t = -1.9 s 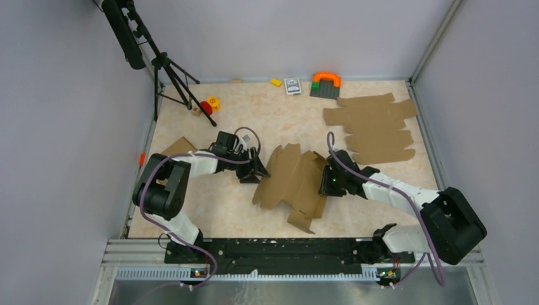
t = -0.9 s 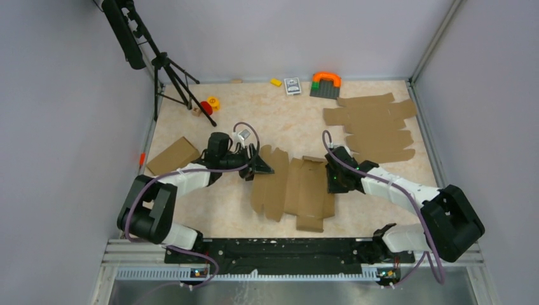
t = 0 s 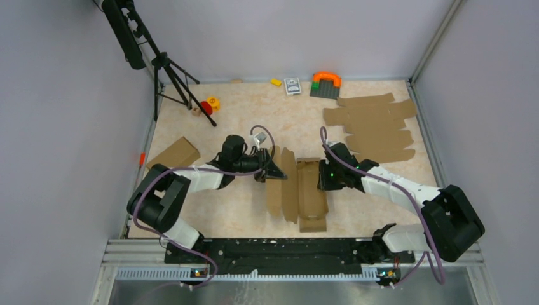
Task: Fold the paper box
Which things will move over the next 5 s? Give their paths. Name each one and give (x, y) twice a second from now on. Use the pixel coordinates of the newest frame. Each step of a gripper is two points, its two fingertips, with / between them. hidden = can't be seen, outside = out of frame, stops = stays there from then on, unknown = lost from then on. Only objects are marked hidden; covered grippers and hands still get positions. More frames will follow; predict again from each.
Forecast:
brown cardboard box: (297, 188) (297, 188) (295, 176) (289, 165) (287, 163) (285, 168) stops
robot's left gripper: (286, 177)/(287, 176) (291, 178)/(291, 178) (285, 171)/(285, 171) (276, 169)/(276, 169) (273, 175)/(273, 175) (269, 180)/(269, 180) (269, 188)/(269, 188) stops
robot's right gripper: (318, 187)/(323, 187) (318, 190)/(322, 190) (321, 176)/(321, 176) (311, 157)/(312, 157) (307, 159)/(309, 158) (302, 167)/(306, 166) (294, 179)/(305, 176) (294, 191)/(308, 185) (290, 199)/(307, 189) (292, 191)/(303, 186) (293, 184)/(303, 181)

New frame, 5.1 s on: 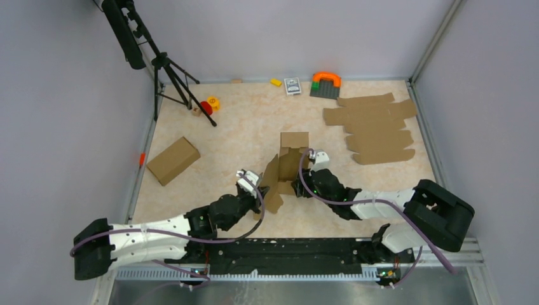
brown cardboard box: (284, 170) (283, 173) (282, 166) (283, 161) (283, 160) (284, 159) (285, 159) (286, 158) (285, 157) (282, 157) (278, 156)
robot's right gripper: (292, 183)/(303, 181) (294, 184)/(303, 182) (292, 176)/(303, 174) (289, 176)/(304, 173) (292, 178)/(307, 173) (290, 178)/(309, 170) (295, 178)/(313, 169) (288, 175)/(301, 167) (289, 170)/(299, 165) (288, 164)/(295, 162) (287, 161)/(292, 160)

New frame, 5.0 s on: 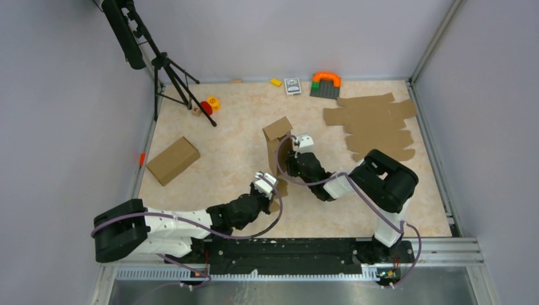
brown cardboard box: (278, 156) (275, 156) (282, 157) (283, 157) (285, 157) (286, 153) (286, 152) (284, 152) (289, 167) (295, 187) (294, 199)
robot's left gripper: (277, 190)/(277, 190) (275, 190)/(275, 190) (275, 191)/(275, 191) (275, 192)/(275, 192) (274, 193)/(276, 194) (265, 186)/(280, 198) (262, 184)/(277, 195) (265, 184)/(271, 187) (269, 182)/(269, 182) (278, 183)/(278, 183) (275, 179)/(281, 188)
robot's right gripper: (286, 161)/(292, 160) (284, 163)/(290, 161) (290, 170)/(305, 165) (299, 159)/(315, 153) (291, 121)/(312, 122) (294, 126)/(315, 131) (303, 122)/(325, 124) (300, 154)/(314, 149) (307, 149)/(323, 144) (326, 152)/(345, 151) (328, 169)/(345, 171)

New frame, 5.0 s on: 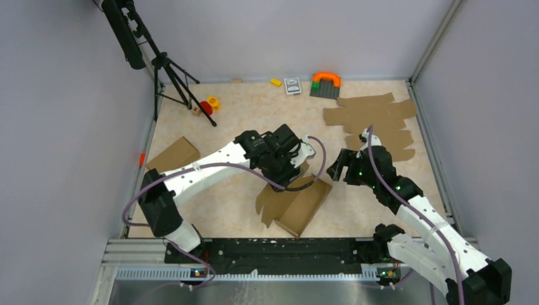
brown cardboard box: (294, 200) (290, 193) (290, 193) (288, 188) (283, 174) (277, 171) (274, 174) stops
robot's left gripper: (274, 178)/(282, 190) (246, 159)/(268, 172) (248, 221)/(248, 221) (278, 253)/(278, 253) (288, 262)/(288, 262) (276, 232)/(284, 235) (286, 203)/(304, 212) (287, 201)/(304, 209) (291, 196)/(300, 199) (290, 195)/(304, 200) (298, 198)/(302, 200)
robot's right gripper: (328, 170)/(346, 172) (326, 176)/(339, 177) (318, 181)/(328, 178) (317, 180)/(328, 175) (323, 179)/(323, 179) (321, 179)/(321, 179) (320, 192)/(320, 192) stops

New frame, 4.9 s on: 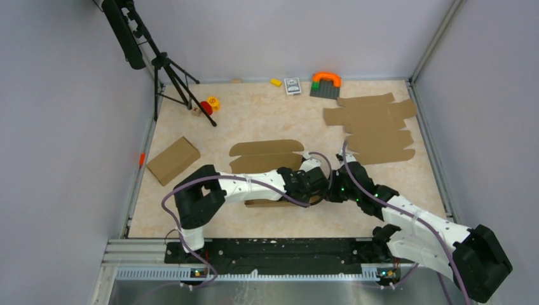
robot's left gripper: (297, 198)/(302, 200) (296, 195)/(296, 195) (288, 193)/(297, 195) (284, 184)/(304, 187) (287, 177)/(308, 178) (289, 181)/(296, 182) (292, 185)/(296, 186) (294, 187)/(298, 187) (287, 183)/(297, 185) (241, 191)/(250, 191) (237, 193)/(244, 193)

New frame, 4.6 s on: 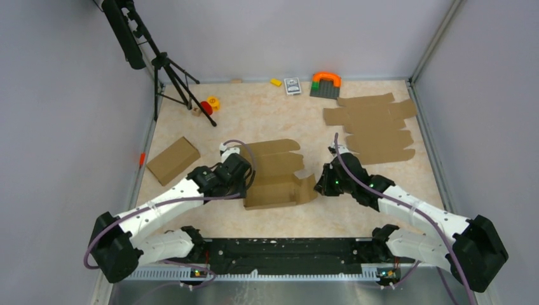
robot's left gripper: (234, 193)/(243, 193) (239, 194)/(244, 194) (243, 195)/(243, 195) (245, 195)/(245, 195) (245, 195)/(245, 195) (247, 193)/(247, 193) (251, 194)/(251, 194) (253, 194)/(253, 194) (252, 194)/(252, 194) (251, 194)/(251, 194) (247, 196)/(247, 196)
robot's right gripper: (315, 188)/(315, 188) (314, 188)/(314, 188) (302, 187)/(302, 187) (294, 185)/(297, 184) (305, 180)/(312, 180) (327, 182)/(339, 185) (314, 184)/(324, 187) (305, 179)/(313, 181) (305, 180)/(309, 182) (299, 187)/(304, 188) (292, 193)/(300, 193)

